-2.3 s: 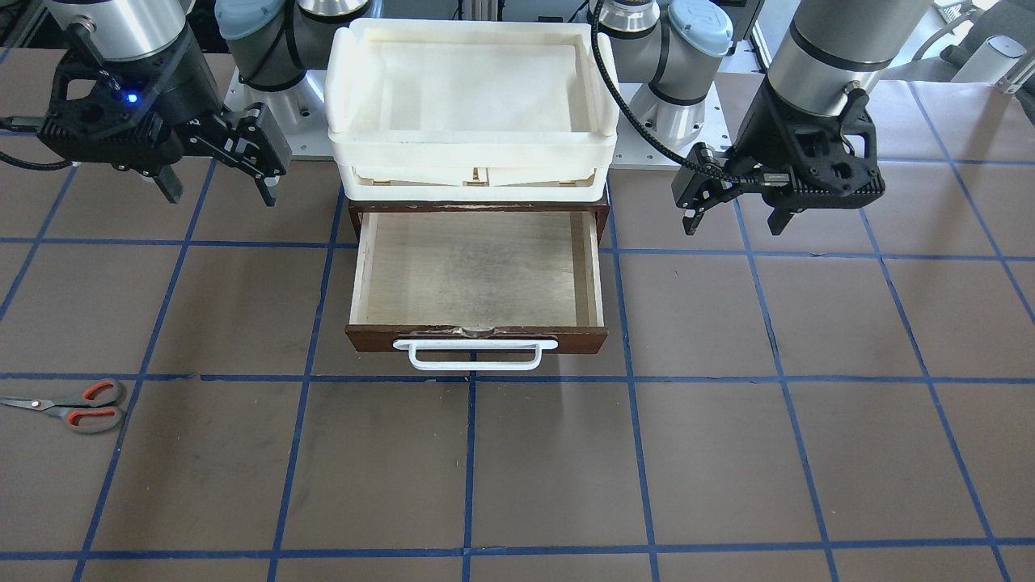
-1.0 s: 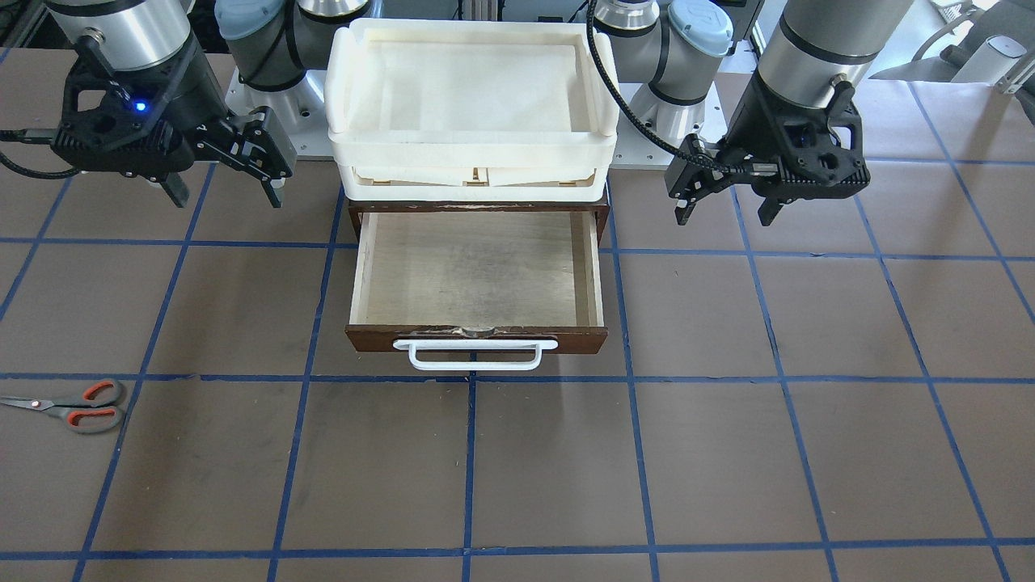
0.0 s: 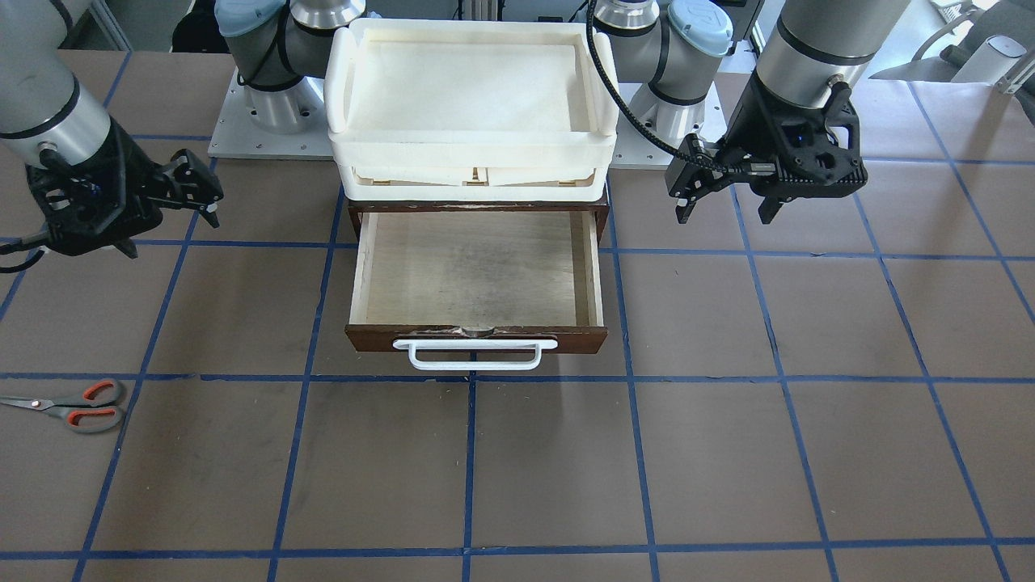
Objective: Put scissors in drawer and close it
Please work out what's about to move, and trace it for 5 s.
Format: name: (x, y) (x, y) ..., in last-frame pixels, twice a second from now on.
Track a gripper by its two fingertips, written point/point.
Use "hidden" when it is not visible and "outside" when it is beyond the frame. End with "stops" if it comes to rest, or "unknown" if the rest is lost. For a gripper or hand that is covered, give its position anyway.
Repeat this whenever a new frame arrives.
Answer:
left gripper: (129, 257)/(215, 225) outside outside outside outside (41, 422)/(72, 375) (44, 421)/(73, 379) (43, 417)/(68, 384) (42, 412)/(63, 388) (38, 415)/(53, 394) (38, 408)/(49, 389)

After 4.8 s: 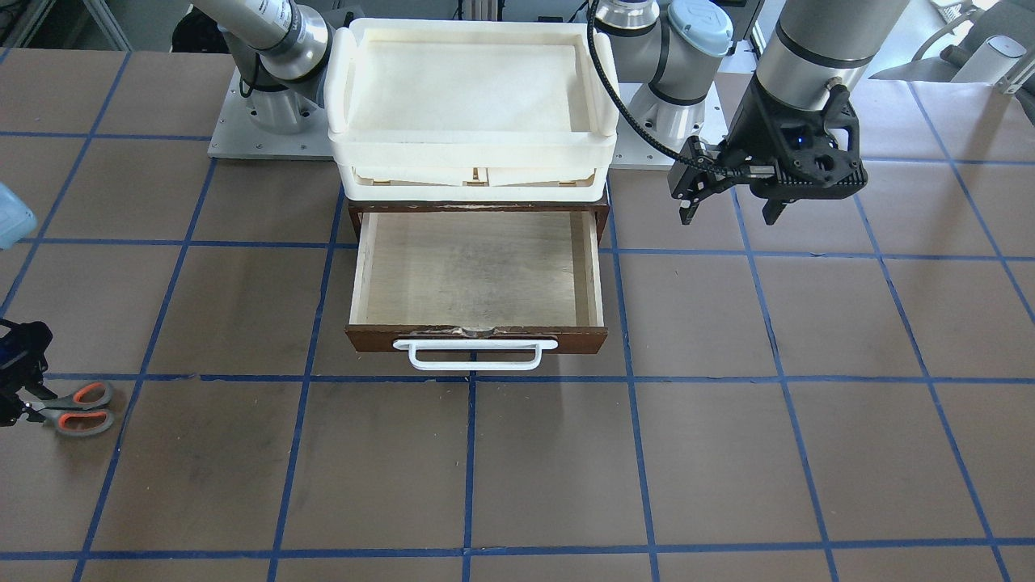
scissors with orange-grey handles: (58, 409) (70, 382) (92, 354) (252, 311) (402, 272) (482, 265) (487, 271) (491, 276) stops
left gripper: (36, 417)/(47, 398) (41, 393)/(52, 373) (58, 367)/(68, 348) (218, 324)/(226, 307) (370, 285)/(375, 271) (463, 280)/(464, 265) (471, 286)/(472, 271) (478, 293)/(480, 276) stops

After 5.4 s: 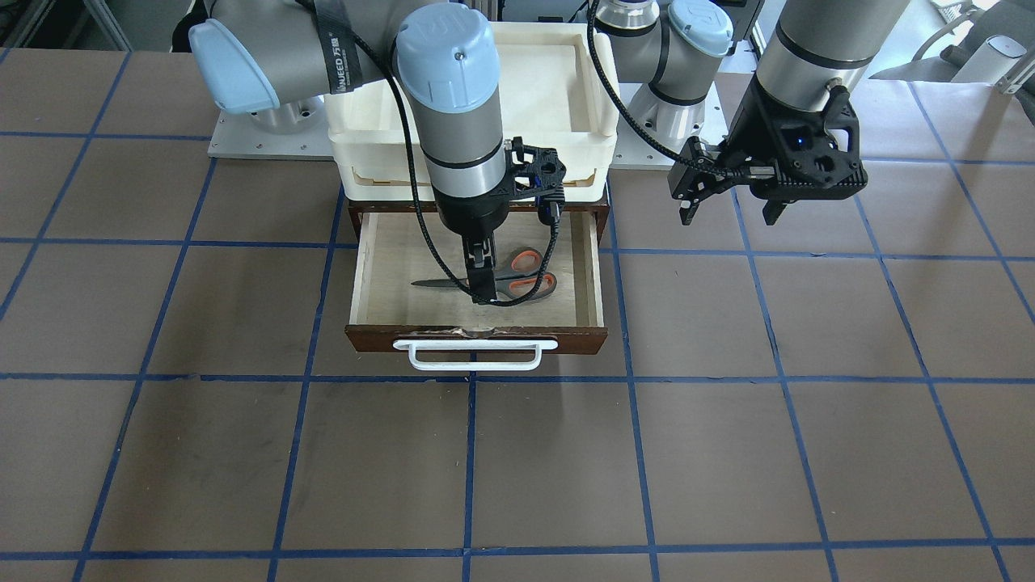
left gripper: (482, 301)/(484, 278) (353, 288)/(390, 253) (225, 275)/(297, 229) (171, 254)/(264, 216) (185, 230)/(283, 215) (190, 223)/(286, 216) (190, 219)/(285, 217) stops
right gripper: (686, 225)/(770, 225) (686, 228)/(770, 228) (686, 231)/(770, 231) (683, 247)/(767, 247) (668, 280)/(752, 280) (594, 339)/(674, 342) (537, 378)/(613, 382) (496, 396)/(570, 398) (480, 399)/(553, 401) (482, 391)/(555, 393) (484, 383)/(556, 384)

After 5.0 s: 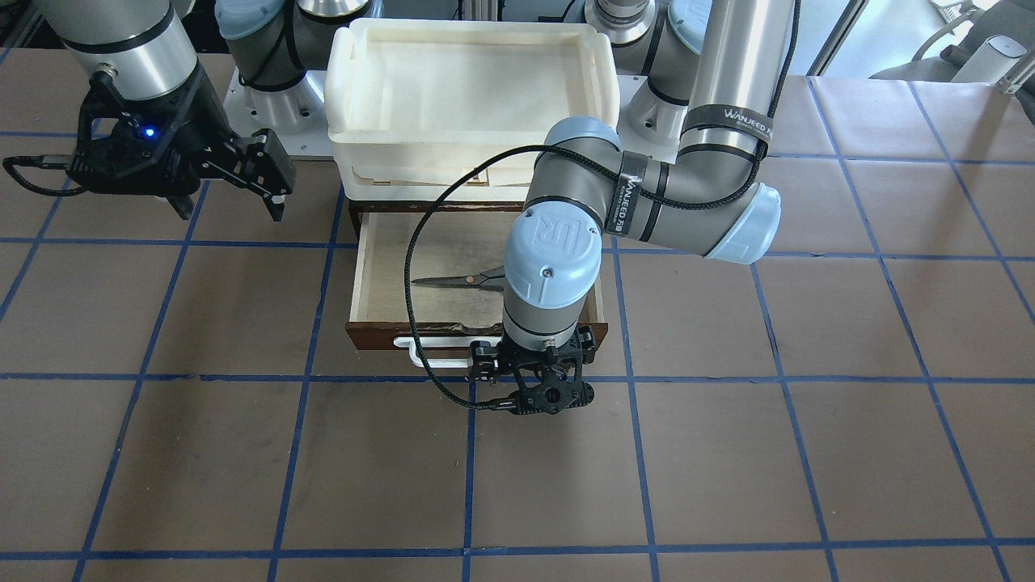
scissors with orange-grey handles: (495, 278) (495, 275) (495, 272) (495, 268) (495, 261) (495, 253) (495, 247) (495, 247) (495, 244) hidden hidden
wooden drawer with white handle: (475, 283) (476, 280) (477, 276) (477, 273) (477, 266) (477, 258) (477, 252) (477, 252) (477, 249) (478, 241) (478, 233)
right gripper: (484, 383)/(556, 385) (484, 378)/(556, 380) (484, 374)/(556, 375) (484, 369)/(556, 370) (482, 358)/(555, 359) (480, 348)/(553, 348) (479, 339)/(552, 339) (480, 339)/(553, 339) (482, 335)/(553, 335) (479, 325)/(551, 324) (475, 315)/(547, 313)

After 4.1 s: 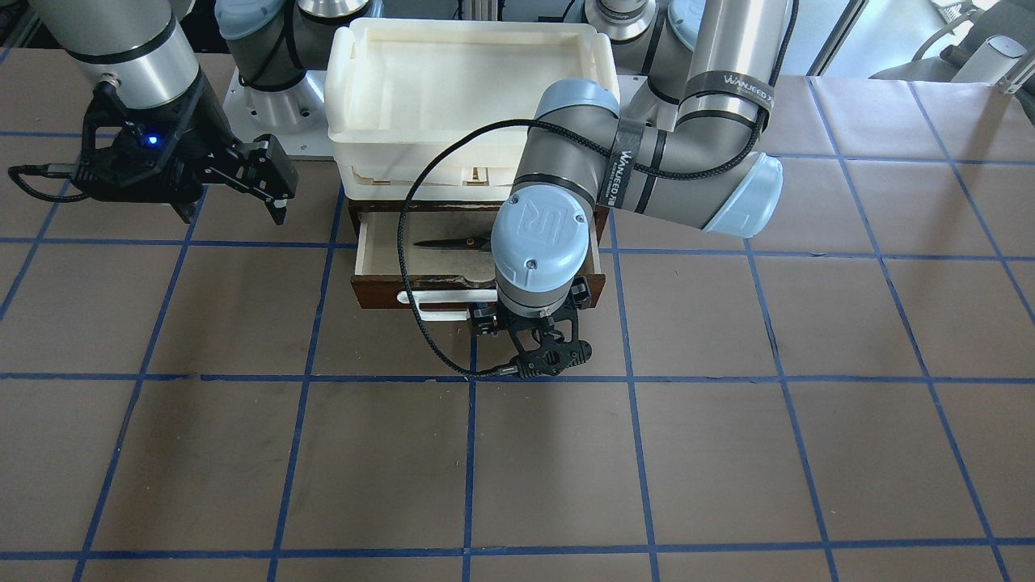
wooden drawer with white handle: (477, 247) (478, 239) (478, 230) (479, 223) (479, 215) (479, 210) stops
right gripper: (482, 333)/(553, 333) (478, 323)/(550, 321) (474, 312)/(547, 310) (471, 301)/(544, 298) (470, 289)/(542, 286) (470, 282)/(542, 278) (475, 283)/(546, 279) (480, 284)/(551, 280) (541, 285)/(618, 282) (614, 285)/(698, 285) (686, 285)/(777, 287)

